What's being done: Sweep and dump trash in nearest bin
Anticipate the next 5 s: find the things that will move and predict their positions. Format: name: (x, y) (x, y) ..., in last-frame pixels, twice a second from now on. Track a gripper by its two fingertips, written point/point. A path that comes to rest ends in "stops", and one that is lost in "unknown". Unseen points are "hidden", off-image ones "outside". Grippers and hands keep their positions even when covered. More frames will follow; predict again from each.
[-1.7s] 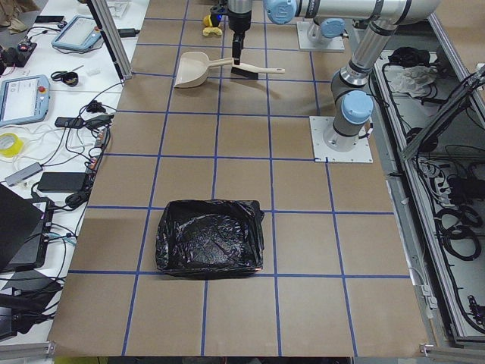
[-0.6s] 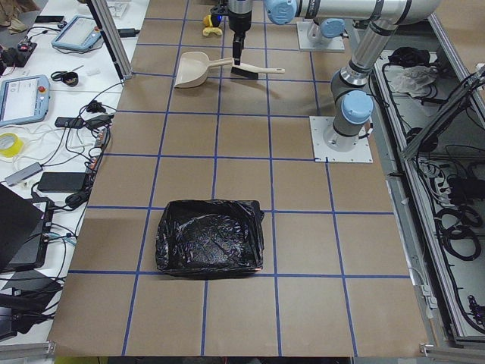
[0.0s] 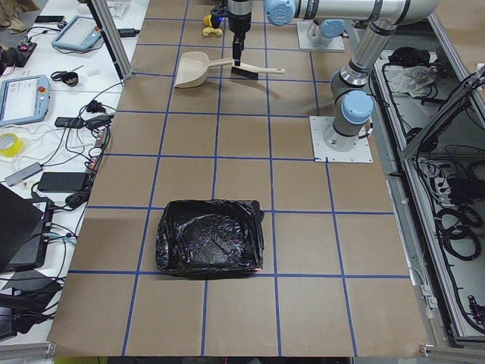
robot's left gripper: (238, 67)/(241, 52) (238, 68)/(241, 54) (242, 67)/(245, 51) (253, 67)/(258, 52) (259, 70)/(265, 56) (267, 71)/(273, 58) (269, 72)/(275, 60) (270, 76)/(276, 64) (271, 79)/(277, 68) stops
robot's right gripper: outside outside (228, 7)/outside (215, 23)/(218, 13) (205, 42)/(207, 31) (210, 62)/(211, 50) (218, 71)/(218, 58) (220, 72)/(220, 61) (221, 72)/(221, 62) stops

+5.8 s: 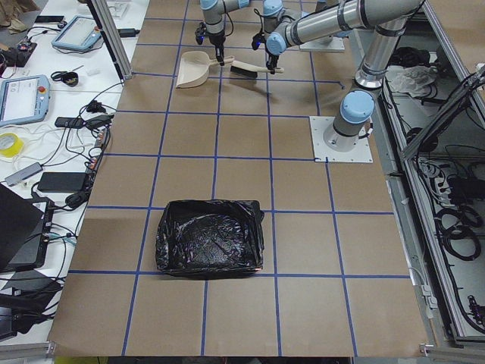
beige dustpan: (198, 68) (195, 59) (188, 37) (186, 17) hidden hidden hidden hidden hidden (203, 2) (206, 4)
beige hand brush with black bristles: (252, 70) (250, 69) (250, 71) (235, 65) (222, 60) (212, 57) (203, 54) (204, 48) (205, 43) (207, 39) (211, 37)
robot's left gripper: (272, 75)/(274, 72) (272, 72)/(273, 69) (273, 73)/(273, 69) (260, 71)/(261, 67) (242, 58)/(243, 54) (230, 56)/(230, 53) (226, 55)/(226, 52) (225, 49)/(225, 46) (226, 43)/(226, 39) (229, 40)/(228, 37) (231, 37)/(230, 34)
robot's right gripper: (223, 67)/(224, 63) (221, 63)/(221, 59) (215, 38)/(214, 34) (215, 8)/(213, 4) outside outside outside outside outside outside outside

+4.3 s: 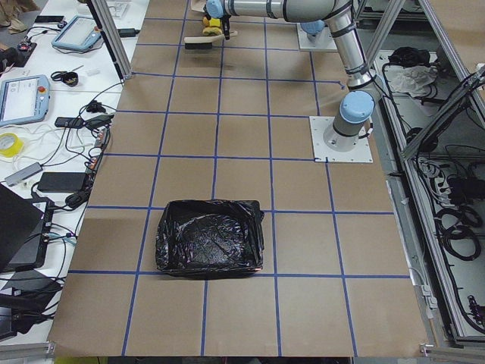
beige dustpan: (202, 2) (204, 3) (207, 5) (210, 7) (213, 10) stops
beige hand brush with black bristles: (205, 40) (209, 38) (214, 35) (217, 32) (218, 27) (219, 20) (221, 12) (225, 6) (223, 6) (218, 12) (213, 19)
yellow croissant-shaped piece: (212, 31) (212, 31) (212, 31) (212, 31) hidden hidden (214, 18) stops
yellow sponge: (214, 21) (214, 21) (214, 21) (213, 21) (213, 19) (214, 14) (217, 8) (219, 9) (220, 9) (220, 8) hidden
orange-brown round lump: (208, 21) (208, 21) (208, 21) (208, 21) (207, 20) (207, 16) (208, 10) stops
robot's left gripper: (228, 41)/(227, 37) (230, 39)/(229, 36) (233, 35)/(233, 32) (239, 32)/(238, 28) (240, 27)/(240, 23) (239, 17)/(238, 13) (244, 9)/(243, 5) outside outside (242, 9)/(241, 5) (232, 22)/(232, 19)

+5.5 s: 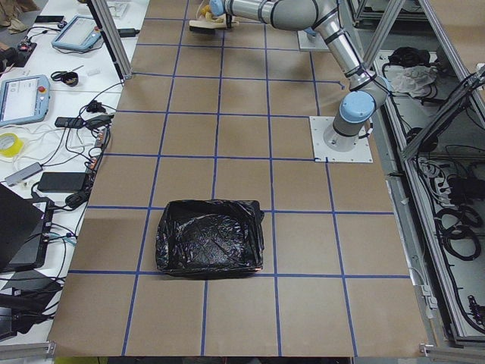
beige hand brush with black bristles: (209, 27) (214, 20) (219, 13) (218, 11) (211, 15) (213, 32) (225, 49) (236, 65) (240, 70) stops
robot's left gripper: (230, 30)/(230, 26) (232, 26)/(232, 22) (240, 15)/(240, 11) (245, 6)/(245, 2) (236, 14)/(235, 10) (227, 34)/(226, 30) (244, 53)/(244, 50) (260, 64)/(260, 60) (263, 70)/(263, 67) (265, 70)/(265, 66) (268, 71)/(268, 67)

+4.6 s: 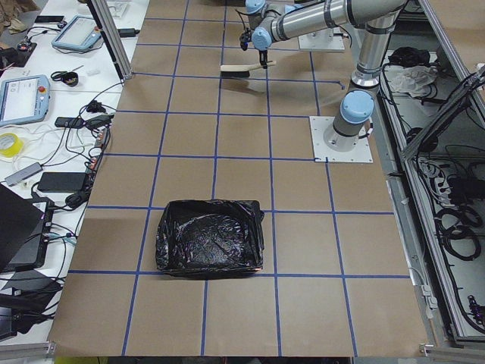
robot's left gripper: (266, 70)/(266, 66) (268, 71)/(269, 68) (269, 72)/(269, 68) (269, 73)/(269, 69) (265, 71)/(266, 63) (247, 61)/(248, 48) (230, 63)/(229, 51) (219, 72)/(221, 61) (223, 76)/(224, 62) (228, 72)/(228, 57) (231, 69)/(231, 53)

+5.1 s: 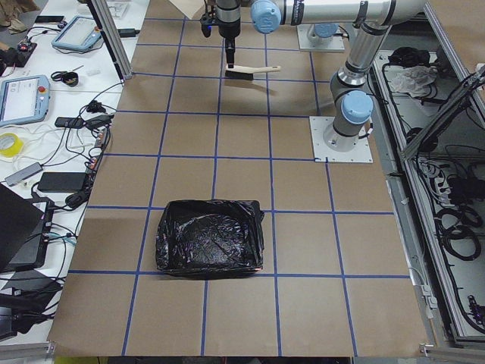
beige dustpan: (189, 2) (193, 23) (197, 43) (199, 57) (197, 63) (196, 69) (193, 70) stops
robot's right gripper: outside (215, 4)/outside (224, 36)/(224, 32) (229, 56)/(229, 52) (226, 63)/(226, 59) (223, 65)/(222, 61) (220, 68)/(220, 63) stops

